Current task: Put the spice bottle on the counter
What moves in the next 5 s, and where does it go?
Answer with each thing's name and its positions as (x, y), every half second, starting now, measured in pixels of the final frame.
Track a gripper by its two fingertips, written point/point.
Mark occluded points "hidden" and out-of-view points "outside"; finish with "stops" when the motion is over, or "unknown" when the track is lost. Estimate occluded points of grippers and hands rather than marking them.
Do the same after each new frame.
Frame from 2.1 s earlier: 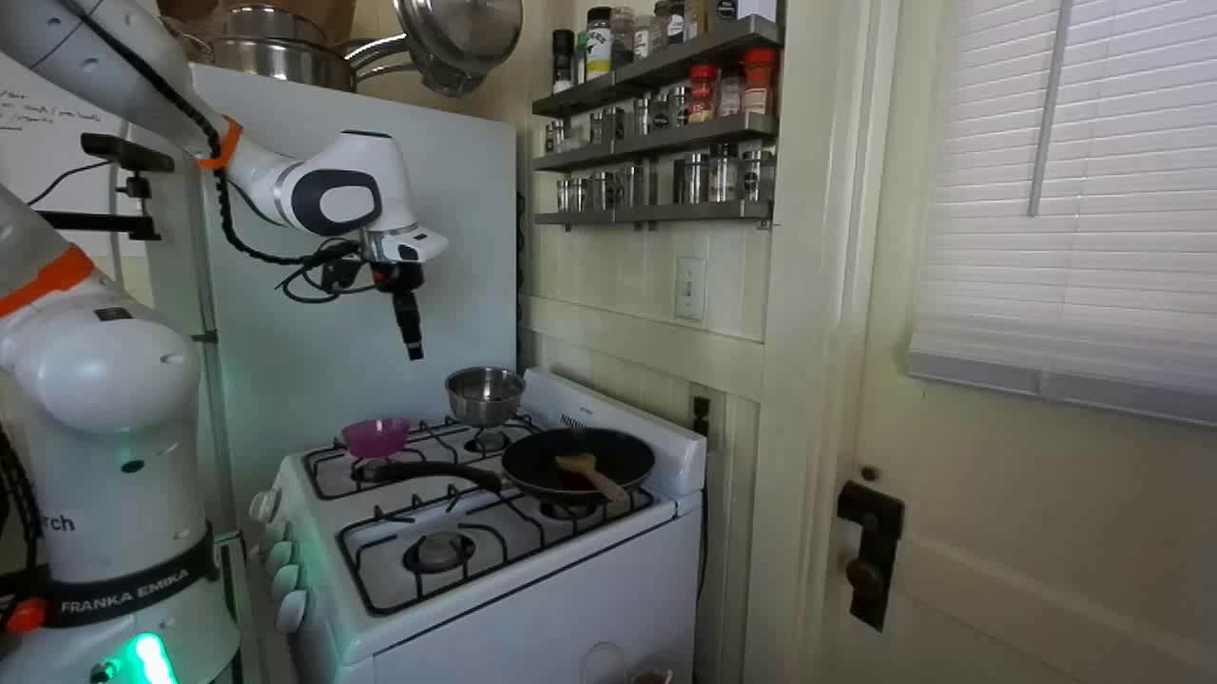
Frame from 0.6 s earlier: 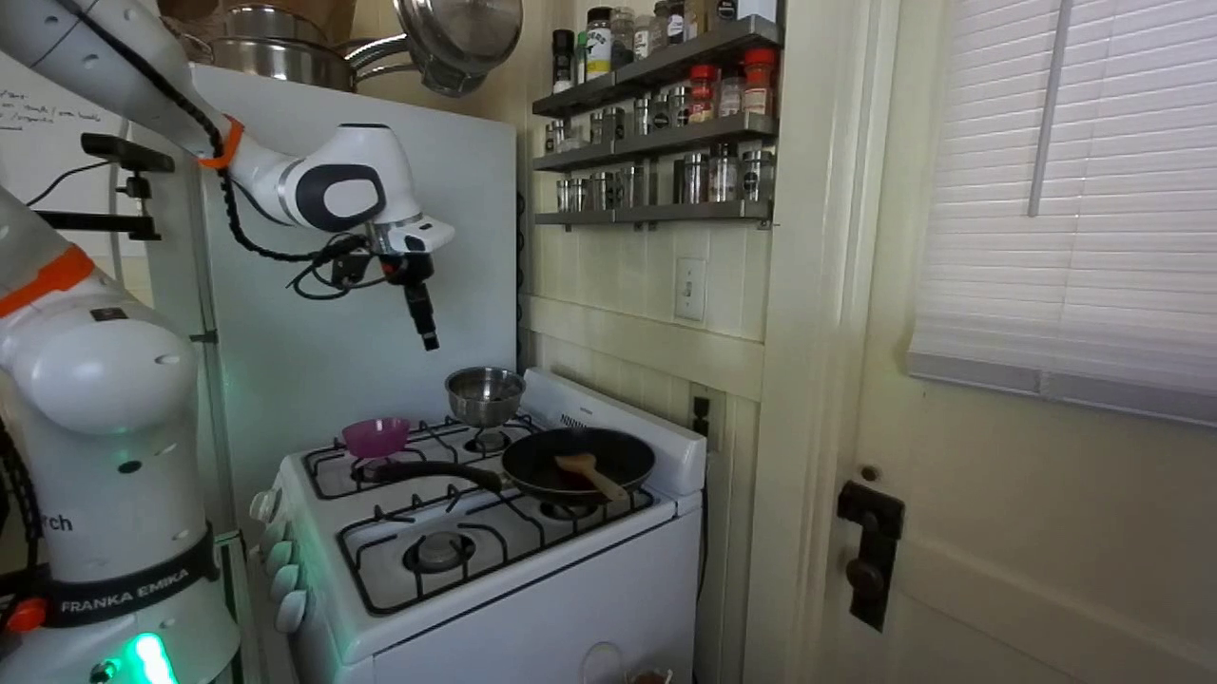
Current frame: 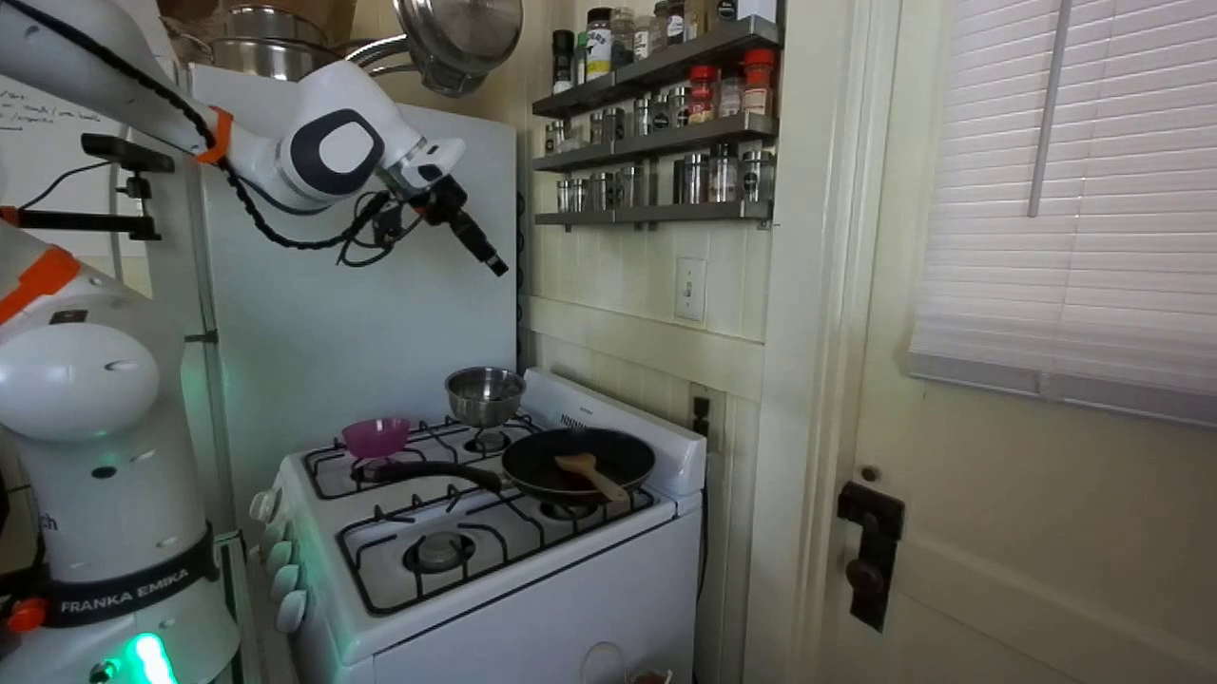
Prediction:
gripper: (503, 276)/(491, 261) (510, 262)/(497, 247) (510, 262)/(497, 247) (524, 240)/(507, 229) (575, 191)/(547, 190) (604, 183)/(572, 190) (613, 184)/(581, 191) (618, 181)/(585, 189) (633, 185)/(599, 194) stops

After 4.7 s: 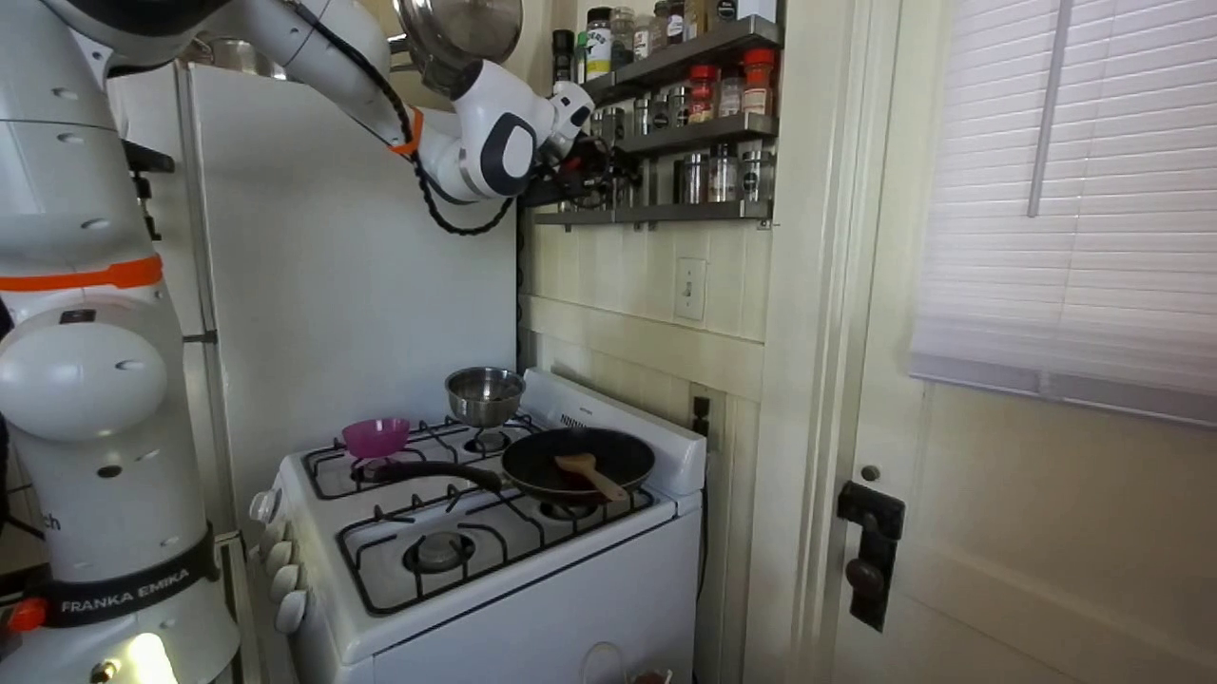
small glass spice bottle with metal lid: (639, 186) (639, 186) (639, 186) (639, 186) (639, 186) (636, 185) (629, 183) (599, 181) (569, 196) (548, 224) (528, 253)
gripper: (639, 183)/(604, 191) (641, 189)/(608, 196) (639, 193)/(622, 197) (639, 190)/(621, 194) (630, 182)/(612, 186) (633, 183)/(615, 187) (628, 179)/(611, 185) (608, 177)/(590, 182) (570, 196)/(552, 199) (553, 250)/(536, 250) (531, 262)/(515, 257)

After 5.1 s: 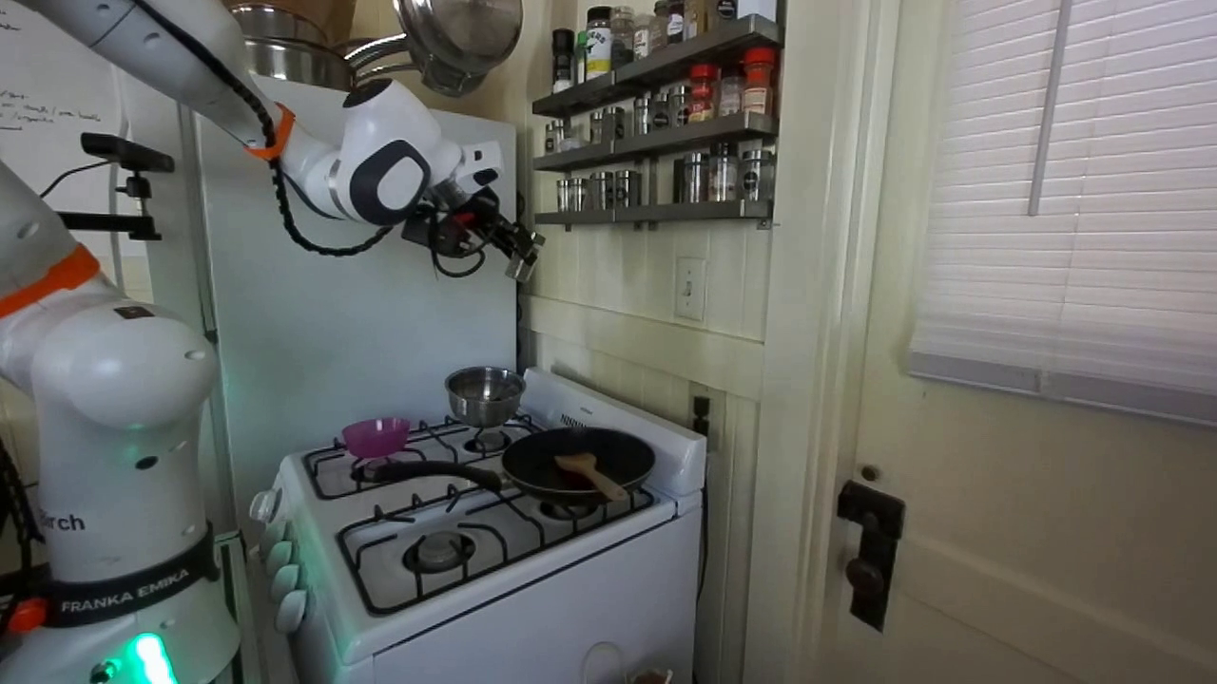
small glass spice bottle with metal lid: (525, 256) (525, 256) (510, 281) (489, 316) (467, 352) (423, 370) (422, 369) (431, 411) (438, 436) (445, 455) (451, 473)
gripper: (531, 262)/(515, 257) (532, 262)/(515, 257) (532, 264)/(515, 259) (521, 305)/(505, 299) (478, 357)/(462, 347) (433, 376)/(415, 364) (432, 374)/(414, 361) (441, 423)/(426, 408) (445, 450)/(432, 433) (447, 471)/(435, 453) (456, 478)/(444, 461)

